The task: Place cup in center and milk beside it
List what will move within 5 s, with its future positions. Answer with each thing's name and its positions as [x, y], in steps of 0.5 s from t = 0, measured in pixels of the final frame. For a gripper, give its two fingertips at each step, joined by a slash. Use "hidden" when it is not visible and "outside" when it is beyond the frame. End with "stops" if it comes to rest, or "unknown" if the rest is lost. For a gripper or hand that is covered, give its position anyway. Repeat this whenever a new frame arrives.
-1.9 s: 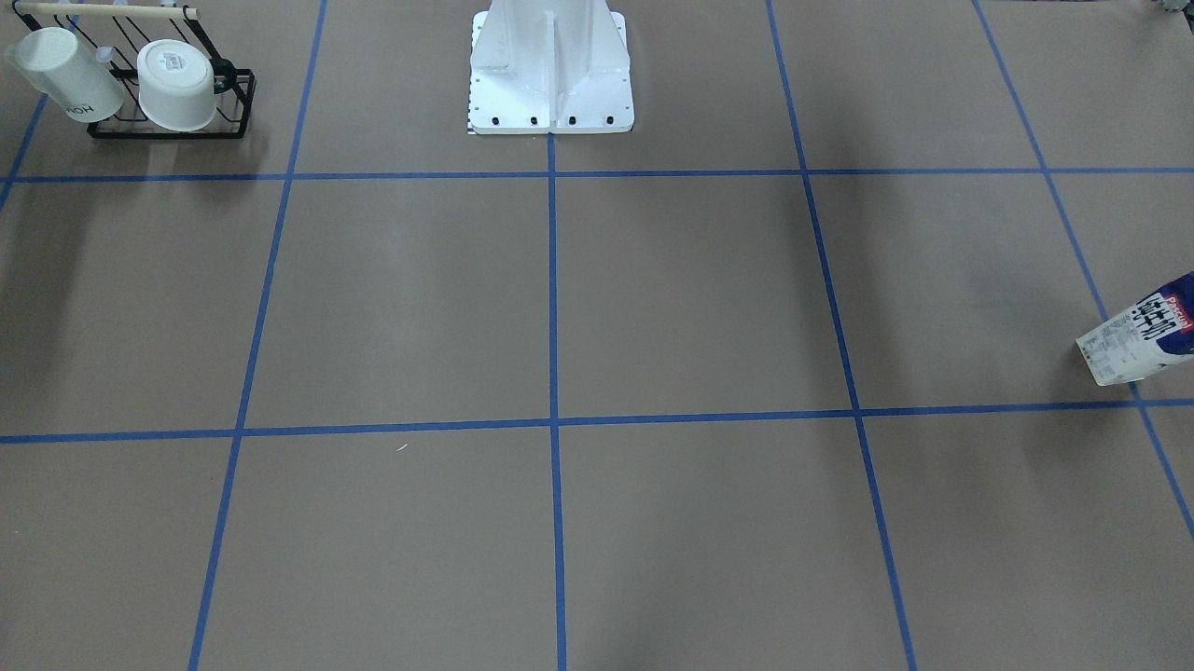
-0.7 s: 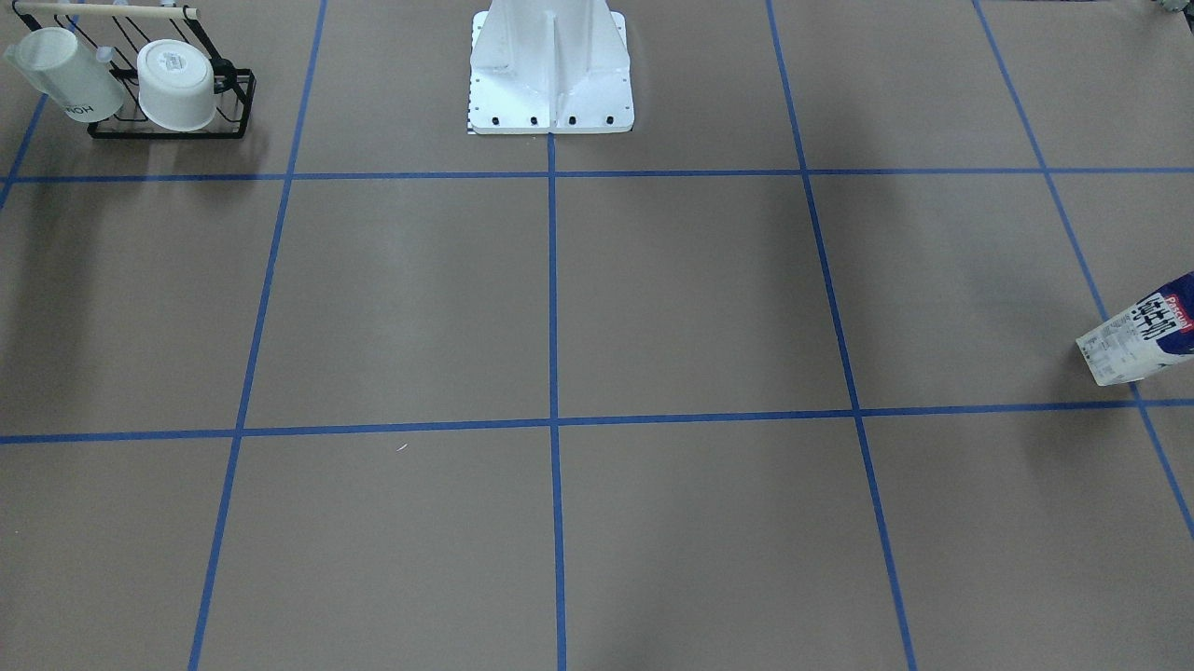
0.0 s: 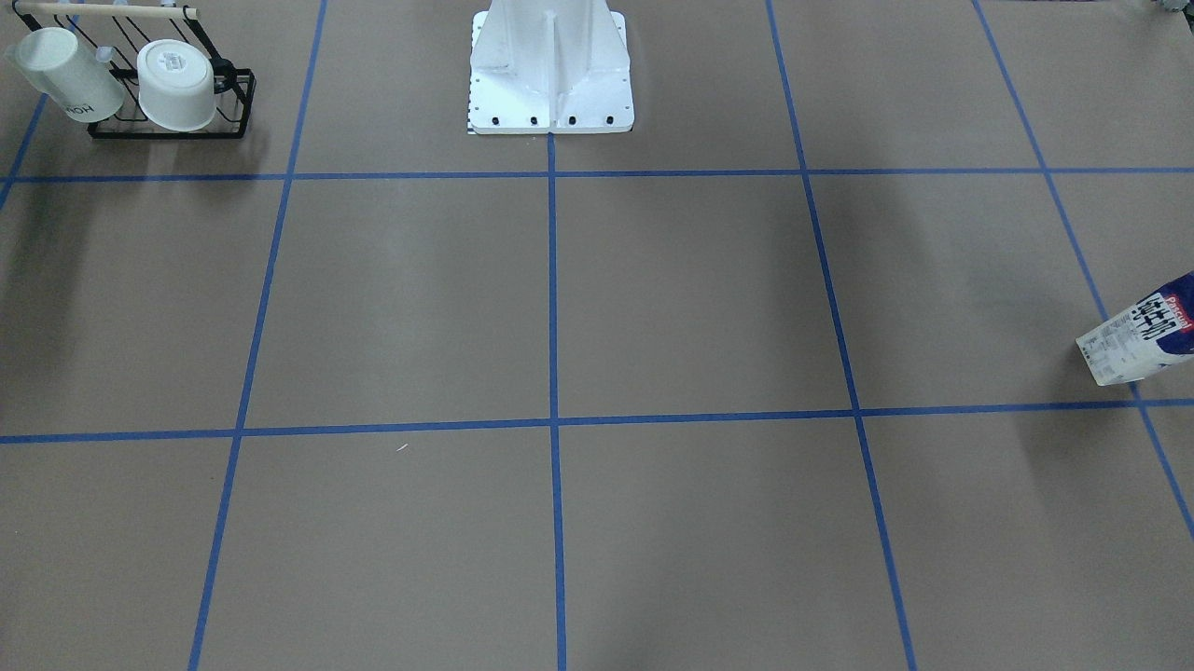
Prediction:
white mug with lettering: hidden hidden hidden hidden hidden [24, 341] [186, 330] [403, 314] [503, 300] [533, 293] [546, 287]
robot's right gripper: outside outside outside outside outside outside [225, 309]/[221, 310] [446, 299]/[442, 300] [547, 290]/[544, 290] [572, 270]/[568, 270] [582, 267]/[579, 267]

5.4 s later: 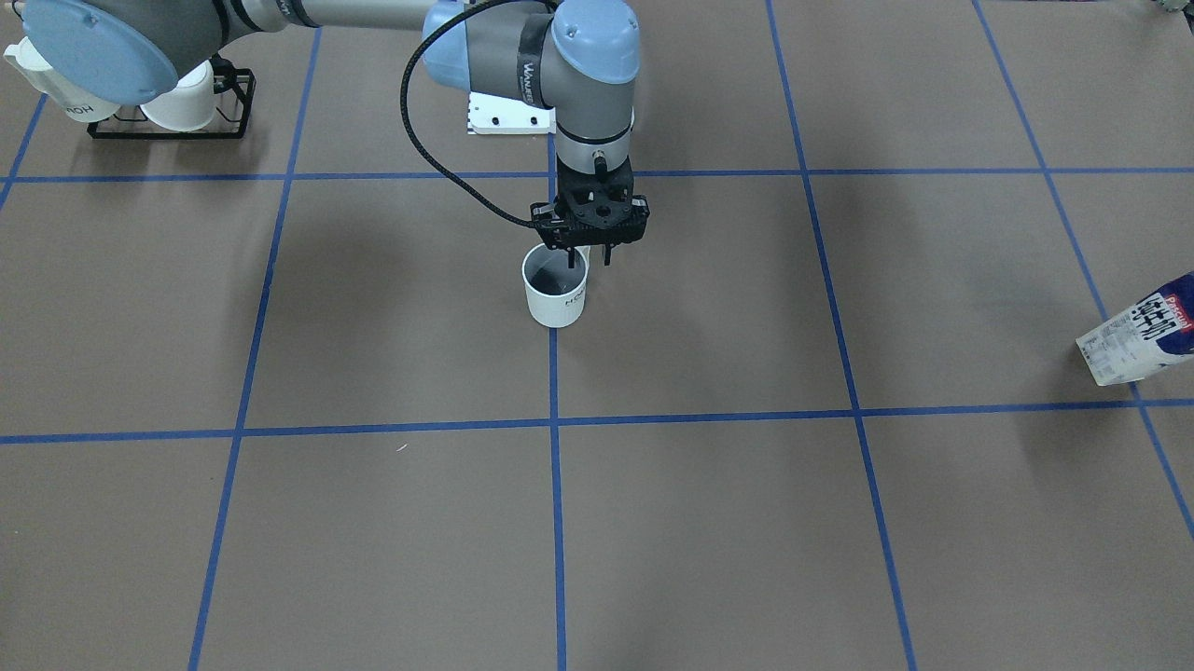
robot's left gripper: outside outside outside outside outside outside outside outside/[1192, 293] outside/[1184, 314] outside/[1171, 320] outside/[1175, 326]
robot's right gripper: [602, 265]/[576, 267] [632, 270]/[557, 279] [388, 366]/[297, 388] outside outside outside stops

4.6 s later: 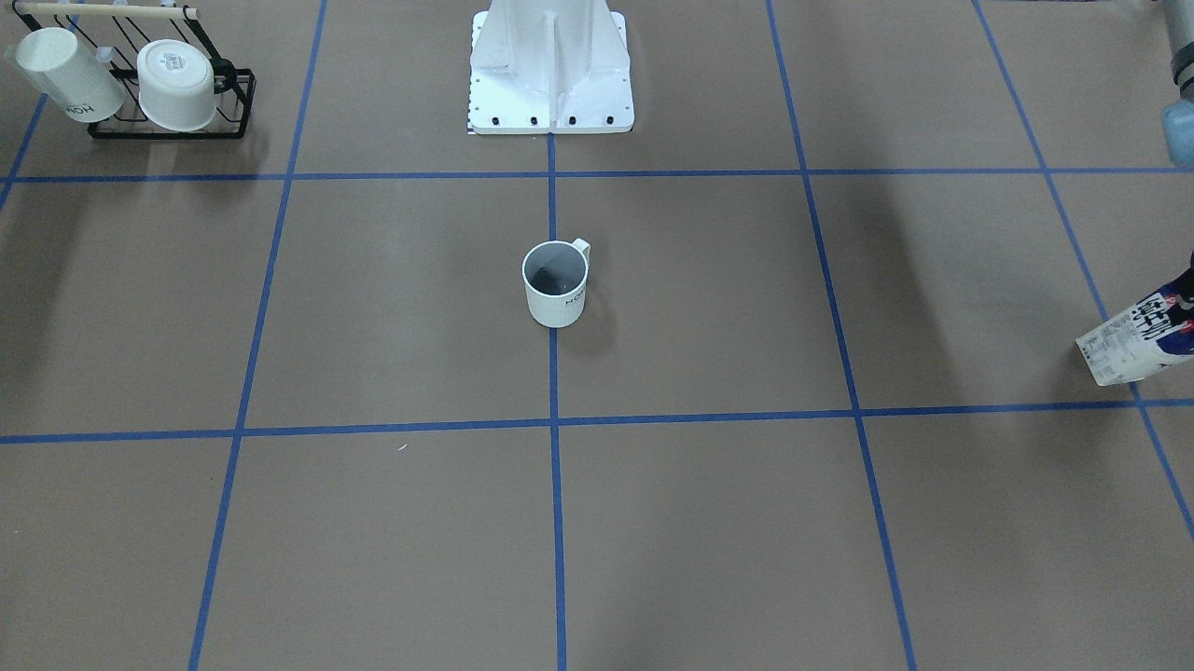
blue and white milk carton: [1149, 330] [1149, 330] [1141, 331] [1123, 319] [1003, 306] [833, 294] [691, 282] [663, 278] [642, 274] stops
robot's left gripper: outside/[1171, 321] outside/[1175, 326] outside/[1169, 322] [1190, 305]/[1153, 301] [1054, 280]/[1014, 279] [833, 269]/[793, 270] [716, 264]/[678, 265] [673, 260]/[636, 261] [679, 253]/[619, 253] [723, 249]/[647, 246] [910, 264]/[823, 250]

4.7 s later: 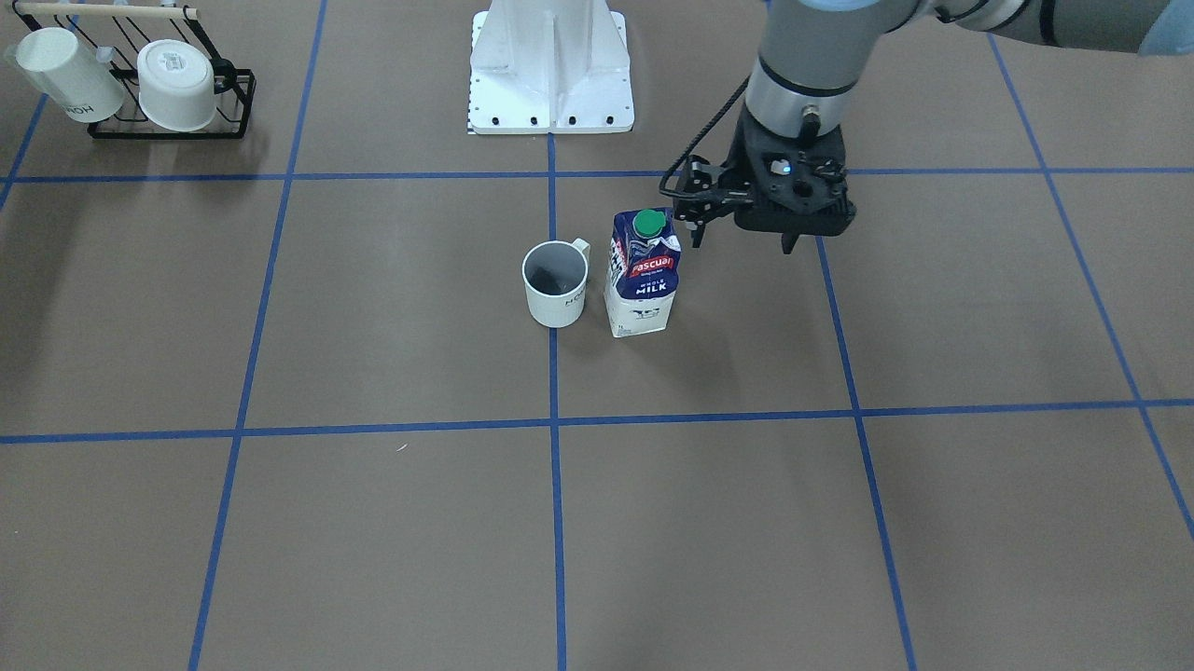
robot's left gripper: [778, 248]/[697, 242] [1027, 274]/[936, 255] outside outside outside outside outside stops

